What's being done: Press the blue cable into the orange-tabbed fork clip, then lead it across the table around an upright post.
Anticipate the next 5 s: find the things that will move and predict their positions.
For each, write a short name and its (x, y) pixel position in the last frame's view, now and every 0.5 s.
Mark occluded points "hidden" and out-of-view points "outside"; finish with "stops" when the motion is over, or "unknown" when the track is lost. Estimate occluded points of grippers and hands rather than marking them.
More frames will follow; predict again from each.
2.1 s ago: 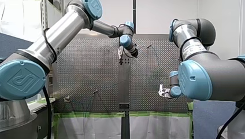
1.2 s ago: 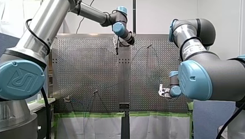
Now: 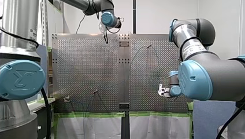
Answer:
robot's left gripper: (119, 23) (115, 17) (122, 40) (127, 48) (131, 53) (132, 47) (133, 39) (135, 30) (131, 24) (128, 31) (129, 30)

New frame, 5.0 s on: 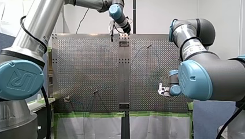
robot's left gripper: (129, 30) (130, 30) (128, 32) (124, 25) (122, 25) (123, 33) (122, 40) (120, 48) (117, 55) (112, 65) (110, 70)

